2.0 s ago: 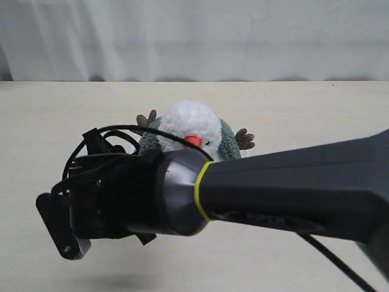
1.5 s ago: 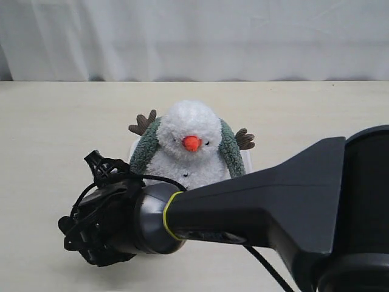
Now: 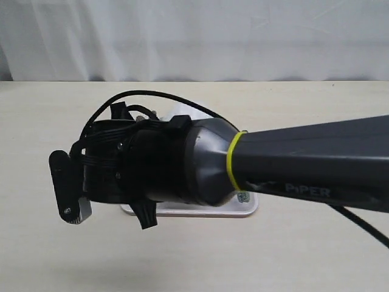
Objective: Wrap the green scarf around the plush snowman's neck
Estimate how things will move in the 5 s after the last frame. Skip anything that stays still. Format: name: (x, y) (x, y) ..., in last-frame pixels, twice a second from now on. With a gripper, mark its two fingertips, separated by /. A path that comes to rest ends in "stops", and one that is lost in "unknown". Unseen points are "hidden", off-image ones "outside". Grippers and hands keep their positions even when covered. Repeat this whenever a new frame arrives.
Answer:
robot's right gripper: (135, 168)/(135, 165) (145, 192)/(145, 188) (154, 215)/(153, 212) (143, 238)/(140, 193) (132, 154)/(153, 133) (157, 107)/(159, 106) (156, 128)/(158, 127) (154, 119)/(158, 117) (140, 150)/(173, 136) (121, 240)/(160, 223) (118, 202)/(152, 195)

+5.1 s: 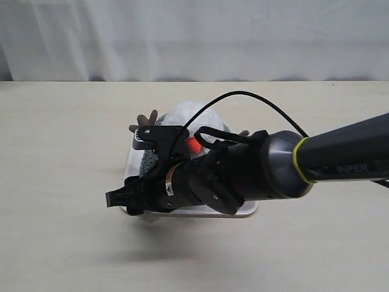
green scarf: (192, 164) (193, 164) (196, 165) (200, 168) (204, 170) (201, 171) (198, 174) (197, 174) (195, 176) (189, 184) (186, 185)
white plush snowman: (191, 151) (191, 151) (190, 150) (190, 152) (190, 153) (189, 152) (189, 152) (189, 152) (189, 152) (190, 160) (190, 160)
robot's right gripper: (125, 199)/(157, 194) (126, 203)/(157, 198) (154, 204)/(156, 203) (194, 214)/(196, 213) (199, 219)/(202, 216) (224, 229)/(255, 206) (233, 202)/(263, 188) (227, 201)/(250, 185) (231, 189)/(233, 187) (212, 238)/(214, 236) (197, 245)/(205, 238)

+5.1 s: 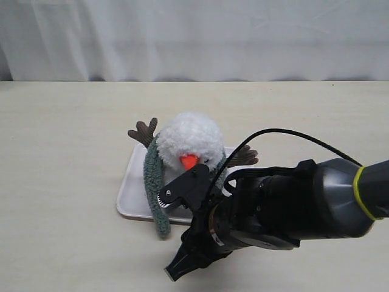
robot's right gripper: (192, 248)/(207, 235) (156, 243)/(183, 224) (94, 211)/(130, 186) (165, 149)/(201, 132) (222, 195)/(247, 179) (212, 206)/(240, 191) (217, 200)/(219, 199) (213, 199)/(242, 186) (211, 213)/(236, 202) (199, 199)/(202, 198) (186, 211)/(188, 210)

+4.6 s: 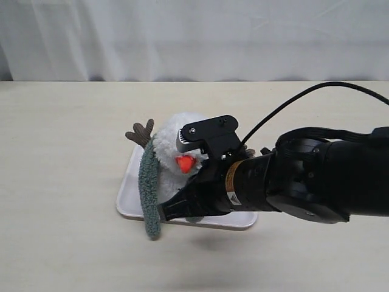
green scarf: (181, 182) (179, 186) (179, 186) (180, 186) (181, 185) (186, 184) (191, 184) (195, 184) (200, 184) (201, 184) (199, 189)
robot's right gripper: (189, 195)/(191, 194) (186, 215)/(189, 214) (178, 219)/(193, 214) (166, 240)/(200, 223) (133, 252)/(171, 231) (122, 234)/(160, 216) (128, 226)/(161, 210) (171, 222)/(174, 220) (206, 223)/(208, 221) (206, 222)/(210, 219) (190, 216)/(221, 197)

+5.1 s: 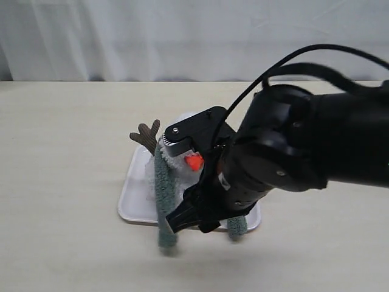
green scarf: (198, 190) (191, 186) stops
robot's right gripper: (196, 216)/(228, 196) (221, 215)/(235, 204) (276, 164)/(280, 162) outside stops

